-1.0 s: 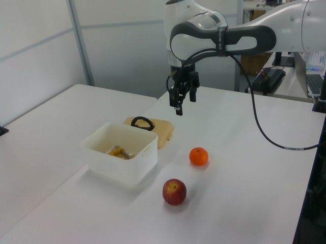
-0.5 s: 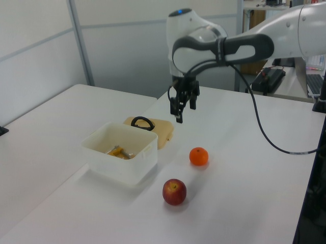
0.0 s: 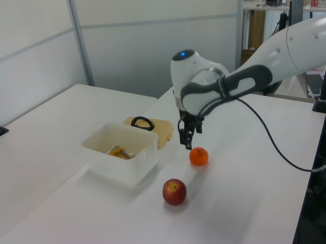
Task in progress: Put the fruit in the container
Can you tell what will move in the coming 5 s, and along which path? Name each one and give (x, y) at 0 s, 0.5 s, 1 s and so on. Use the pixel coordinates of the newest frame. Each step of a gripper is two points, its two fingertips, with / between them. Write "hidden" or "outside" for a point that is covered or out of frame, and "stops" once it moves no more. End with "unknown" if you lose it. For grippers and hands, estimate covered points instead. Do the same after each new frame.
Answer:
orange: (199, 157) (199, 157) (195, 148) (177, 125) (148, 127) (139, 149) (138, 154) stops
red apple: (174, 192) (174, 192) (174, 192) (174, 192) (174, 192) (174, 192) (174, 192) (174, 192) (176, 192) (177, 193) (162, 172)
gripper: (199, 133)/(189, 149) (202, 145)/(194, 161) (202, 149)/(195, 163) (183, 120)/(171, 129) (152, 124)/(136, 129) (148, 130)/(127, 136) (157, 133)/(139, 145) (173, 160)/(158, 177) (178, 174)/(166, 193) (183, 186)/(173, 206) (172, 173)/(160, 191)

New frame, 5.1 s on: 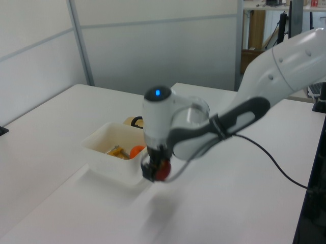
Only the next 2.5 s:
red apple: (159, 169) (140, 137) (131, 144) (127, 166) stops
gripper: (167, 166)/(153, 182) (146, 133)/(127, 142) (142, 132)/(120, 140) (156, 136)/(140, 149) (180, 112)/(168, 126) (198, 99)/(188, 112)

